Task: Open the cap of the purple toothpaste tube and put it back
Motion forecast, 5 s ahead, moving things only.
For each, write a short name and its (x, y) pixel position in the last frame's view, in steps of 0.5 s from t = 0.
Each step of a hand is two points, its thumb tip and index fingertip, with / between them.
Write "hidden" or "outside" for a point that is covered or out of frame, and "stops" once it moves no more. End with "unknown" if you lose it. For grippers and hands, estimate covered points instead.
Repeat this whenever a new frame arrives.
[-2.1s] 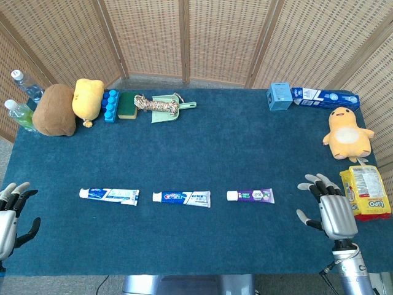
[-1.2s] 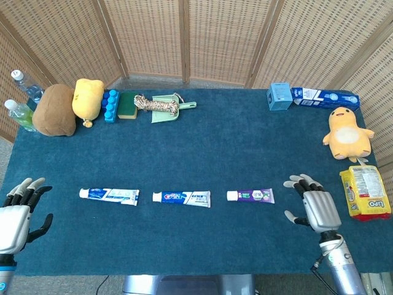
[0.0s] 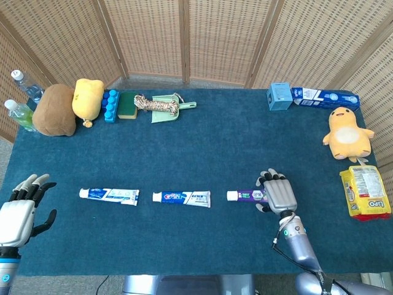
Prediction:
purple toothpaste tube: (251, 196) (251, 196) (248, 197) (244, 195) (244, 194) (245, 193) (237, 203) (224, 210) (214, 216) (209, 217) (207, 219)
left robot hand: (55, 211)/(56, 184) (53, 211)/(53, 184) (43, 214)/(42, 186) (39, 215)/(37, 186) (56, 210)/(57, 182) (84, 203)/(90, 177) (130, 200)/(144, 179) (160, 206)/(177, 189) (175, 211)/(195, 195) (180, 215)/(201, 200) (183, 215)/(200, 203)
right robot hand: (257, 205)/(257, 185) (257, 205)/(257, 187) (254, 203)/(254, 190) (251, 201)/(251, 190) (250, 200)/(251, 190) (252, 200)/(252, 191) (243, 210)/(244, 199) (231, 214)/(231, 205) (221, 220)/(220, 210) (215, 222)/(214, 212) (214, 223)/(213, 213)

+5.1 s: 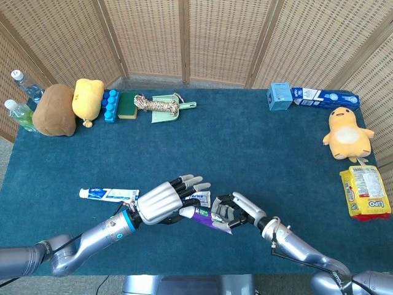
purple toothpaste tube: (206, 219) (207, 218) (208, 217) (210, 216) (211, 214) (213, 212) (215, 212) (216, 211) (217, 208) (219, 203) (221, 199)
left robot hand: (183, 215)/(199, 204) (185, 213)/(199, 203) (187, 211)/(199, 201) (187, 210)/(199, 200) (187, 209)/(198, 199) (186, 207)/(197, 197) (186, 204)/(196, 195) (186, 202)/(195, 193) (185, 201)/(193, 192) (182, 200)/(191, 191) (178, 200)/(186, 191)
right robot hand: (214, 223)/(212, 213) (214, 222)/(214, 213) (215, 222)/(215, 212) (217, 221)/(217, 212) (218, 219)/(218, 211) (221, 218)/(220, 210) (222, 218)/(222, 209) (223, 215)/(222, 207) (226, 210)/(224, 202) (229, 202)/(227, 196) (231, 195)/(229, 189)

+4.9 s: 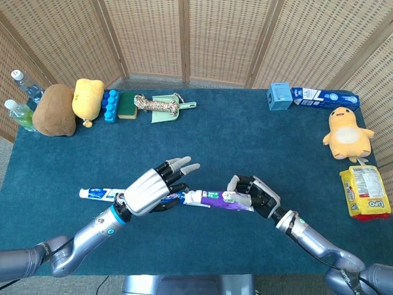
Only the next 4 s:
purple toothpaste tube: (221, 200) (220, 195) (221, 193) (224, 189) (236, 183) (253, 183) (261, 201) stops
left robot hand: (178, 200)/(187, 191) (177, 200)/(183, 191) (166, 196)/(173, 187) (142, 187)/(147, 179) (101, 180)/(103, 171) (70, 183)/(71, 171) (61, 187)/(63, 170) (50, 200)/(52, 175) (41, 214)/(42, 189)
right robot hand: (232, 196)/(229, 191) (230, 191)/(228, 185) (230, 189)/(228, 183) (234, 186)/(232, 181) (242, 180)/(243, 175) (259, 174)/(258, 171) (277, 168)/(271, 167) (285, 175)/(281, 167) (294, 188)/(291, 180)

